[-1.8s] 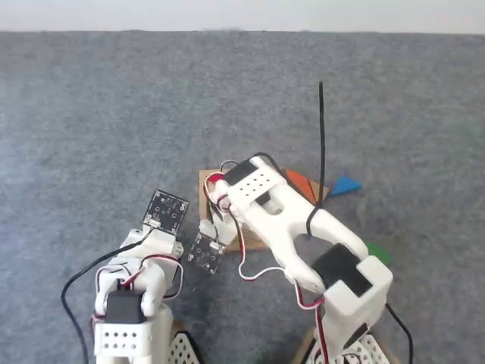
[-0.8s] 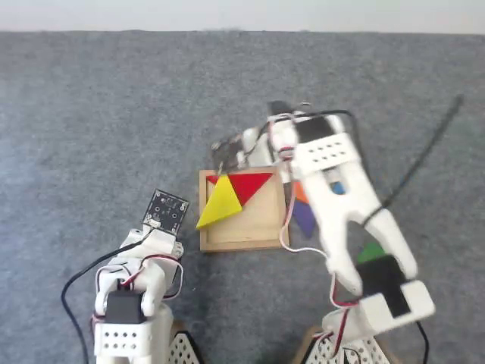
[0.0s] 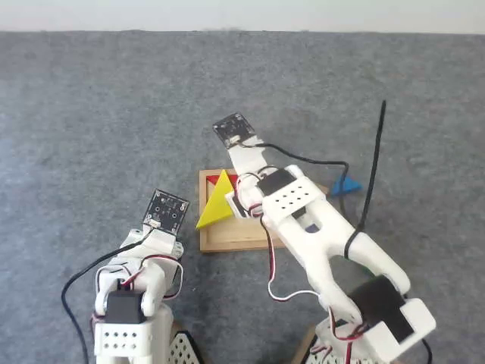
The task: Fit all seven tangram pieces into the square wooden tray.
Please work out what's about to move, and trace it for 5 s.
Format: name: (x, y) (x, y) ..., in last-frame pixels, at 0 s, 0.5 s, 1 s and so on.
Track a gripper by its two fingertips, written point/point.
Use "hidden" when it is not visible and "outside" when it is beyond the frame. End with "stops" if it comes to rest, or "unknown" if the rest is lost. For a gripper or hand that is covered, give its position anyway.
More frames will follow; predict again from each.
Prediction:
orange parallelogram: hidden (301, 187) (301, 187) (301, 187) (301, 187) (301, 187) (301, 187) (301, 187) (301, 187) (302, 187) (314, 190)
right gripper: (247, 212)/(267, 202) (230, 204)/(246, 195) (220, 213)/(235, 206) (213, 222)/(225, 216) (215, 230)/(225, 223) (222, 230)/(231, 222) (227, 220)/(237, 213) (280, 206)/(296, 199) (300, 194)/(322, 186) (292, 191)/(313, 184) (304, 193)/(322, 188)

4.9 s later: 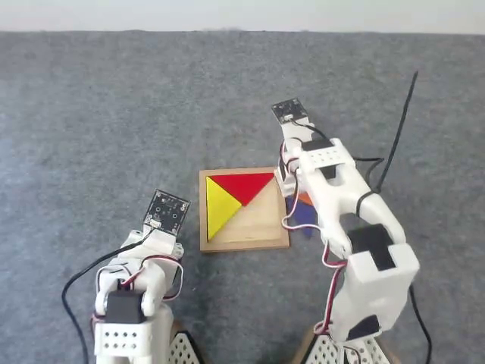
orange parallelogram: (303, 188) (357, 199) (412, 209) (444, 215) hidden hidden hidden hidden (460, 253) (470, 257) hidden
right gripper: (293, 192)/(311, 186) (348, 200)/(366, 199) (402, 208)/(420, 212) (433, 215)/(450, 223) (427, 222)/(444, 229) (431, 232)/(450, 240) (452, 246)/(471, 255) (430, 220)/(452, 231) (439, 222)/(462, 234) (458, 245)/(477, 257) (466, 252)/(482, 263)

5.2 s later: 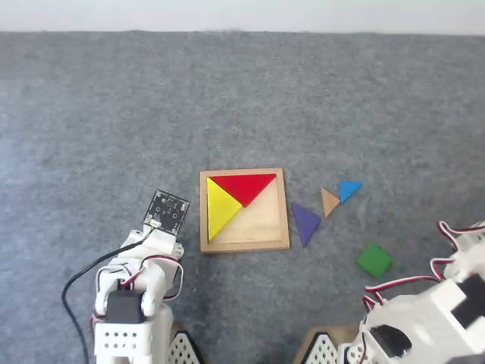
orange parallelogram: hidden hidden (376, 217) (288, 199) (261, 196) (268, 201) (269, 206) (269, 202) stops
right gripper: (468, 253)/(483, 264) (433, 234)/(451, 242) (369, 213)/(387, 217) (280, 198)/(298, 198) (252, 197)/(271, 195) (259, 198)/(277, 196) (262, 197)/(281, 195) (267, 195)/(285, 193) (277, 195)/(295, 193) (296, 198)/(315, 195) (315, 201)/(336, 198)

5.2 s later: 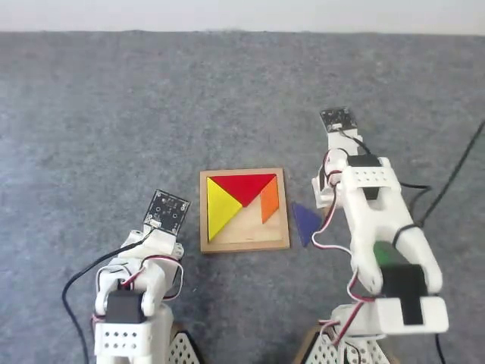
tan small triangle: (329, 201) hidden hidden hidden hidden (255, 208) (251, 214) hidden hidden hidden hidden
right gripper: (323, 202)/(344, 199) (316, 212)/(339, 207) (317, 207)/(334, 203) (280, 199)/(297, 196) (247, 205)/(264, 202) (241, 205)/(259, 202) (232, 209)/(252, 205) (235, 214)/(253, 209) (244, 220)/(258, 215) (242, 235)/(252, 229) (252, 222)/(262, 217)

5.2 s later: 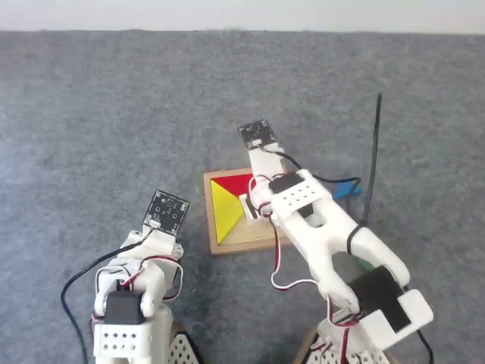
yellow large triangle: (226, 210) (226, 210) (226, 210) (233, 208) (235, 207) (235, 207) (242, 202) stops
tan small triangle: hidden hidden (259, 208) (264, 197) hidden hidden (271, 182) stops
square wooden tray: (251, 209) (251, 209) (251, 209) (255, 200) (257, 198) (257, 198) (261, 193) stops
red large triangle: (246, 185) (246, 185) (246, 185) (246, 178) (246, 177) (246, 177) (247, 171) stops
right gripper: (256, 217)/(267, 212) (262, 223)/(273, 218) (269, 218)/(280, 215) (272, 201)/(282, 198) (269, 211)/(280, 207) (264, 227)/(275, 223) (272, 202)/(283, 199) (352, 206)/(370, 207) (356, 222)/(378, 225) (361, 238)/(386, 242) (366, 254)/(394, 260)

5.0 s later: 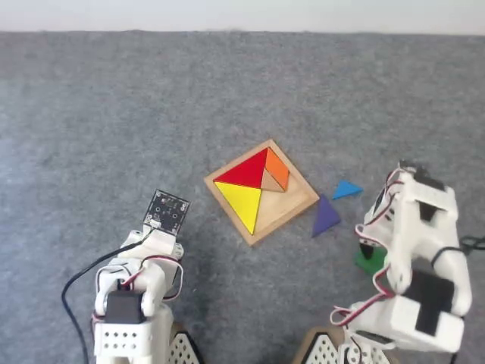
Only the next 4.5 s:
green square: (371, 259) (360, 253) (348, 247) (348, 248) (345, 244) (343, 239) hidden (271, 199) stops
right gripper: (366, 254)/(394, 260) (350, 248)/(379, 250) (334, 242)/(364, 239) (332, 242)/(360, 238) (331, 241)/(359, 237) (329, 235)/(356, 233) (292, 200)/(311, 182) (265, 208)/(274, 183) (270, 210)/(271, 183) (271, 211)/(268, 184)

